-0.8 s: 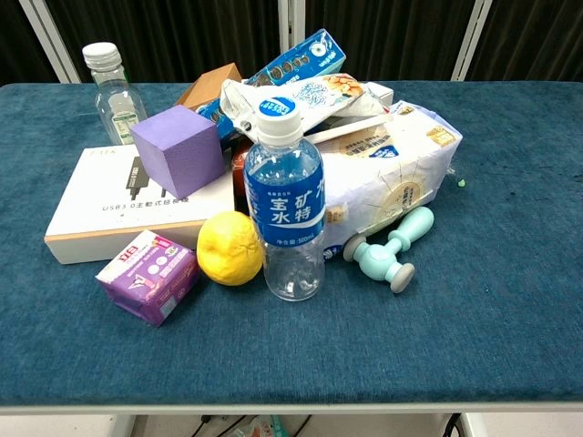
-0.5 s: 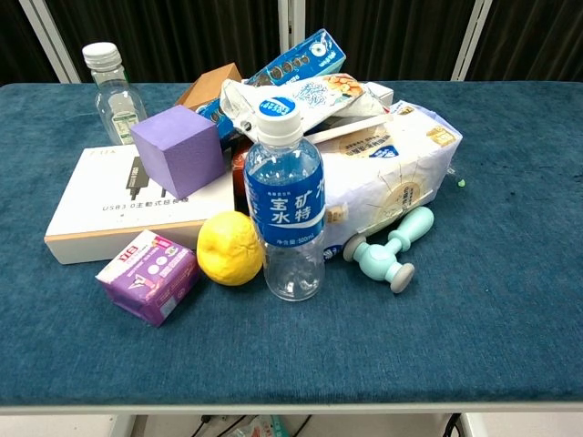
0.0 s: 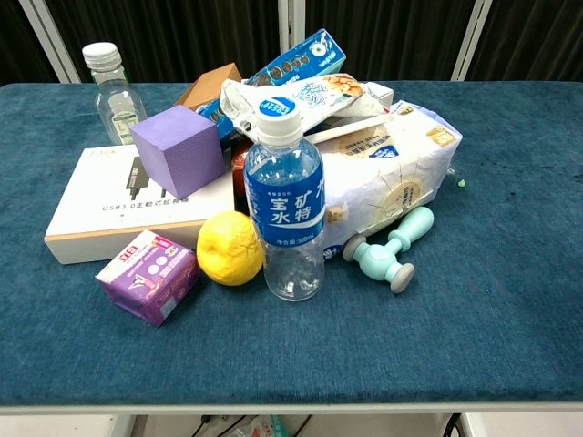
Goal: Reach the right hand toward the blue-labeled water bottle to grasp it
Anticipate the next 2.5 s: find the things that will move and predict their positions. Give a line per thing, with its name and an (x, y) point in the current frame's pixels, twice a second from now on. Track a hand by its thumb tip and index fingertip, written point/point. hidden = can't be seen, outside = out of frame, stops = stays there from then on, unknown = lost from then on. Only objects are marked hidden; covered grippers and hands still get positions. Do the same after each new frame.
right robot hand: outside (440, 214)/(370, 47) (376, 221)/(299, 59) (323, 222)/(247, 77) (311, 215)/(250, 109) (310, 208)/(261, 133)

